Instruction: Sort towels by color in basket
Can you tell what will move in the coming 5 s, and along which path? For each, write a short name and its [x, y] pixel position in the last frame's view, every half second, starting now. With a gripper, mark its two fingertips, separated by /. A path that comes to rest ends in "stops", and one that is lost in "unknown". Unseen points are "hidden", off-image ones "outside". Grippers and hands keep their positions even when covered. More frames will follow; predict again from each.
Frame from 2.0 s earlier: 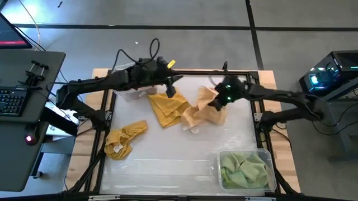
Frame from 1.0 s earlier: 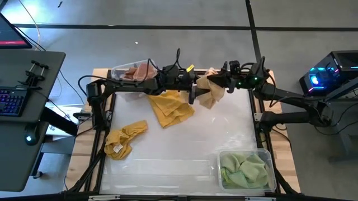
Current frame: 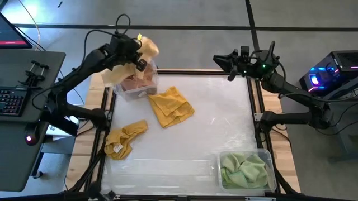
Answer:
peach towel: [132, 61] [145, 68] [140, 74] [139, 74] [139, 75] [137, 78] [137, 78] [135, 80] stops
robot's left gripper: [141, 53]/[141, 53] [150, 59]/[151, 59] [131, 76]/[134, 77] [126, 67]/[131, 69] [139, 79]/[139, 79] [138, 83]/[138, 83] [143, 76]/[143, 77] [164, 71]/[163, 78] [158, 76]/[157, 79] [146, 65]/[146, 65] [138, 79]/[139, 80]

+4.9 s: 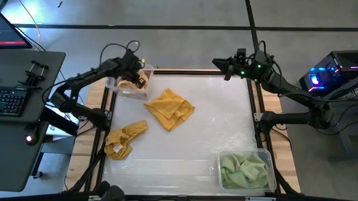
yellow towel: [169, 109] [169, 109] [169, 109] [169, 110] [172, 106] [167, 79] [135, 64] [133, 78] stops
robot's left gripper: [138, 78]/[138, 78] [128, 76]/[132, 80] [151, 89]/[152, 94] [171, 100]/[173, 107] [173, 109]/[173, 110] [159, 65]/[160, 65] [129, 59]/[129, 59] [131, 84]/[131, 84] [131, 73]/[135, 76] [141, 77]/[142, 78] [141, 68]/[141, 68]
robot's right gripper: [213, 61]/[213, 60] [213, 71]/[214, 70] [212, 73]/[213, 72] [212, 80]/[213, 79] [220, 82]/[221, 81] [224, 74]/[226, 73] [222, 71]/[223, 70] [222, 72]/[223, 70] [222, 71]/[224, 70] [223, 69]/[225, 68] [223, 68]/[225, 67]

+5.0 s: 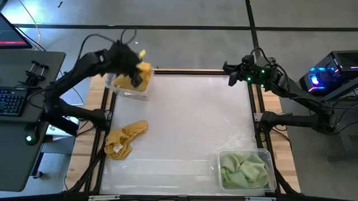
yellow towel with white tag: [124, 140] [124, 140] [124, 140] [124, 140] [124, 140] [124, 140] [124, 140] [124, 140] [123, 142] [140, 130] [144, 76]
robot's left gripper: [141, 70]/[141, 70] [122, 63]/[122, 63] [135, 74]/[137, 75] [128, 74]/[133, 76] [127, 80]/[129, 82] [124, 71]/[128, 73] [128, 110]/[131, 113] [121, 132]/[129, 138] [121, 134]/[126, 139] [136, 128]/[136, 128] [142, 58]/[142, 58]
robot's right gripper: [223, 68]/[225, 66] [217, 66]/[218, 64] [216, 70]/[217, 68] [217, 70]/[218, 68] [217, 69]/[218, 68] [218, 68]/[219, 67] [219, 59]/[220, 58] stops

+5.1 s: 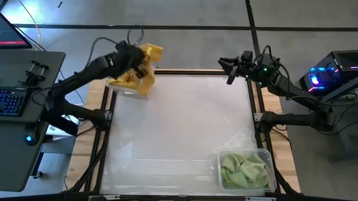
yellow towel with white tag: [144, 68] [135, 74] [134, 74] [131, 75] stops
robot's left gripper: [140, 55]/[140, 55] [124, 64]/[124, 64] [122, 68]/[126, 73] [121, 57]/[127, 62] [131, 79]/[133, 81] [132, 81]/[134, 82] [131, 80]/[134, 81] [144, 83]/[144, 83] [139, 75]/[139, 75] [120, 66]/[120, 66] [137, 75]/[137, 75]

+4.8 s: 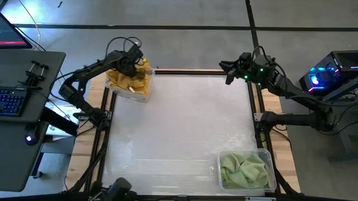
robot's left gripper: [131, 73]/[131, 73] [135, 74]/[135, 74] [140, 90]/[140, 90] [143, 95]/[143, 95] [146, 89]/[146, 89] [146, 81]/[146, 81] [147, 83]/[147, 83] [147, 82]/[147, 82] [149, 79]/[149, 79] [166, 83]/[166, 83] [167, 84]/[167, 84]
robot's right gripper: [219, 64]/[221, 62] [219, 66]/[220, 64] [221, 77]/[222, 75] [223, 74]/[225, 73] [235, 91]/[235, 89] [238, 102]/[238, 101] [235, 107]/[235, 107] [228, 108]/[228, 108] [225, 110]/[225, 110] stops

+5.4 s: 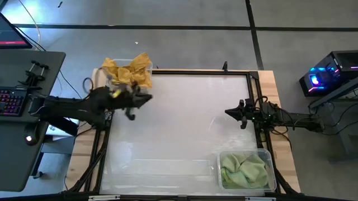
robot's left gripper: [154, 96]/[154, 96] [133, 102]/[133, 102] [137, 107]/[137, 107] [141, 116]/[141, 116] stops

